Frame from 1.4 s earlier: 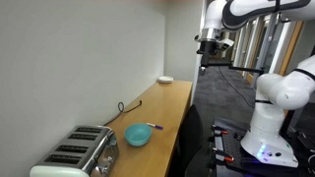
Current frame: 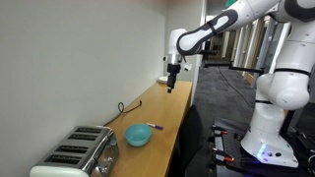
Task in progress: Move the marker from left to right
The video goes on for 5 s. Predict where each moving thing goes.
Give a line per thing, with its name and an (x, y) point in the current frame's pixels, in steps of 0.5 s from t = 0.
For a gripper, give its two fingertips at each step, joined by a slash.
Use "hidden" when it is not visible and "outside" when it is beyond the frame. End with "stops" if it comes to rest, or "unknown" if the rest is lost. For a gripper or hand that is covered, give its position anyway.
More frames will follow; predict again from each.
white marker with purple cap: (155, 126) (155, 126) (155, 126) (155, 126) (155, 126) (155, 126) (155, 125) (153, 119) (152, 114) stops
gripper: (172, 88)/(169, 92) (159, 100)/(156, 104) (153, 107)/(150, 112) (153, 114)/(149, 119) (154, 120)/(150, 125) (152, 123)/(150, 126) (151, 124)/(150, 125) (149, 118)/(148, 118) (147, 109)/(146, 110) (146, 111)/(146, 112) (145, 113)/(146, 113)

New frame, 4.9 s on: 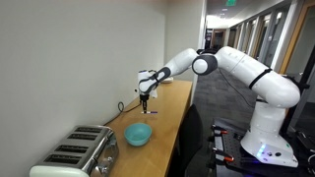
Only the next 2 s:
gripper: (145, 113)/(145, 113) (145, 112)/(146, 113) (142, 105)/(143, 109) (141, 95)/(138, 99) (150, 89)/(145, 93)

